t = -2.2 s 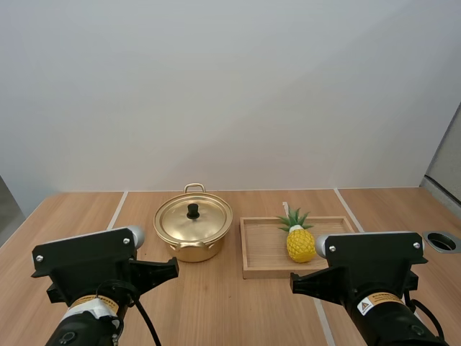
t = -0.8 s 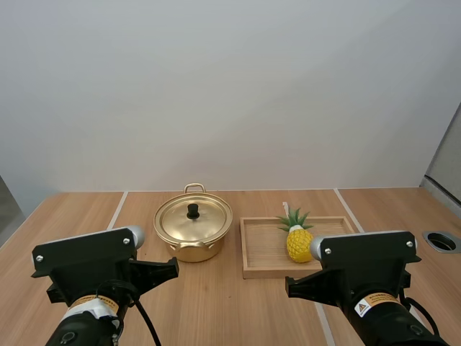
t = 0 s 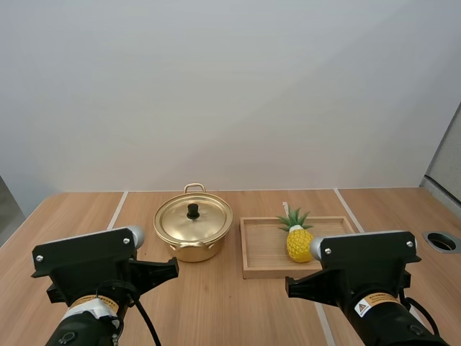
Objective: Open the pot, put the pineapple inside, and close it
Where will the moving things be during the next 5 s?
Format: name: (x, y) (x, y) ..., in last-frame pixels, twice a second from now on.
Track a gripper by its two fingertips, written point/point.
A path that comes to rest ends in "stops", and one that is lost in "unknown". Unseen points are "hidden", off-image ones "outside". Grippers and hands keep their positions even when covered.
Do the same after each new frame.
robot's left gripper: (133, 249)/(133, 249) (133, 249)/(133, 249) (133, 249)/(133, 249) (133, 249)/(133, 249) (133, 249)/(133, 249) (133, 249)/(133, 249) (133, 249)/(133, 249) (129, 224)/(129, 224) (105, 153)/(105, 153) (69, 76)/(69, 76) outside
robot's right gripper: (325, 253)/(325, 253) (325, 253)/(325, 253) (325, 253)/(325, 253) (325, 253)/(325, 253) (325, 253)/(325, 253) (325, 253)/(325, 253) (324, 253)/(324, 253) (332, 225)/(332, 225) (360, 167)/(360, 167) (383, 98)/(383, 98) outside

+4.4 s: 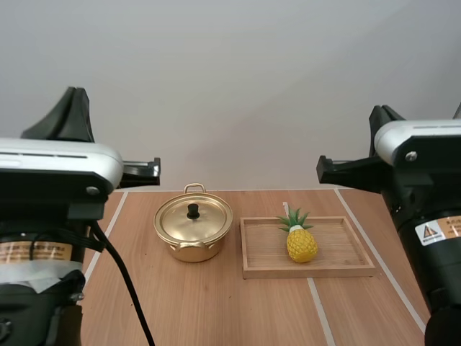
robot's left gripper: (80, 98)/(80, 98) outside outside outside outside (136, 1)/(136, 1) (139, 14)/(139, 14) (111, 9)/(161, 24) (140, 83)/(180, 90) (159, 122)/(194, 126) (172, 175)/(203, 178)
robot's right gripper: (378, 116)/(378, 116) outside outside outside outside outside outside outside (353, 9)/(353, 9) (351, 18)/(351, 18) (349, 34)/(349, 34)

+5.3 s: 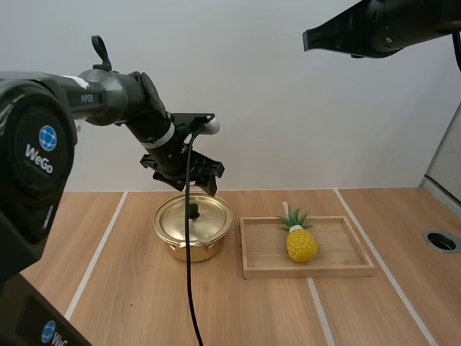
gold pot lid with black knob: (193, 218) (193, 218) (193, 218) (193, 218) (193, 218) (194, 218) (192, 209) (187, 148) (175, 26) hidden hidden
robot's left gripper: (183, 185)/(213, 189) (182, 199)/(211, 203) (182, 205)/(211, 209) (181, 205)/(208, 210) (179, 208)/(207, 213) (180, 210)/(203, 214) (187, 211)/(199, 213) (181, 136)/(193, 139) (163, 15)/(180, 19) outside outside
robot's right gripper: (349, 37)/(349, 37) (348, 42)/(348, 42) (348, 43)/(348, 43) (348, 47)/(348, 47) (348, 48)/(348, 48) (348, 48)/(348, 48) (348, 48)/(348, 48) (348, 50)/(348, 50) (348, 55)/(348, 55) (346, 58)/(346, 58) (342, 62)/(342, 62)

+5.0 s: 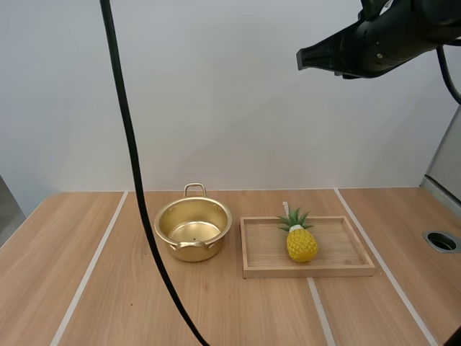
robot's right gripper: (342, 62)/(342, 62) (310, 105)/(325, 103) (300, 141)/(314, 139) (289, 179)/(321, 172) (289, 213)/(322, 206) (286, 223)/(318, 217) (286, 234)/(317, 227) (285, 246)/(316, 238) (285, 243)/(314, 236) (285, 247)/(311, 240) (285, 243)/(311, 237)

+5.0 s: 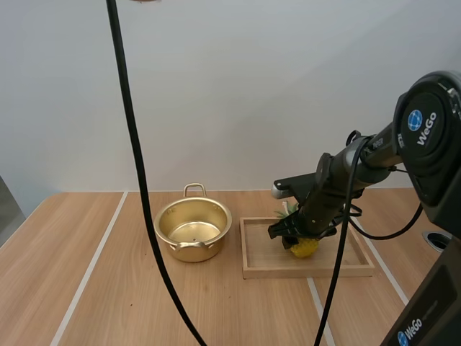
toy pineapple: (300, 234) (299, 177) (294, 131) (272, 129) (251, 130) (228, 138) (199, 156) (179, 175) (181, 192) (186, 201) (192, 211)
robot's right gripper: (285, 243)/(311, 237) (281, 182)/(308, 177) (279, 138)/(307, 135) (256, 138)/(284, 134) (237, 139)/(265, 133) (213, 150)/(240, 141) (186, 168)/(212, 158) (166, 189)/(191, 176) (166, 207)/(190, 193) (172, 218)/(194, 203) (184, 232)/(206, 216)

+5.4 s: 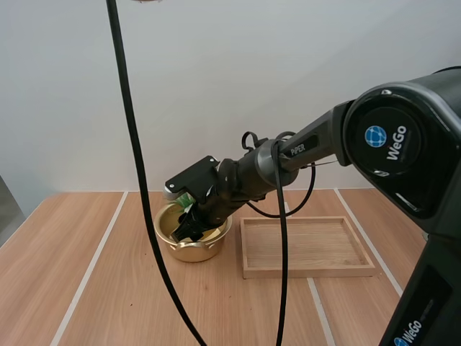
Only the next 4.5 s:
toy pineapple: (197, 218) (197, 221) (198, 224) (197, 227) stops
robot's right gripper: (184, 231)/(207, 214) (186, 235)/(207, 219) (186, 235)/(207, 218) (184, 232)/(208, 213) (180, 203)/(205, 184) (192, 179)/(192, 179) (219, 148)/(219, 148) (251, 110)/(251, 110) (300, 88)/(300, 88) (318, 78)/(318, 78)

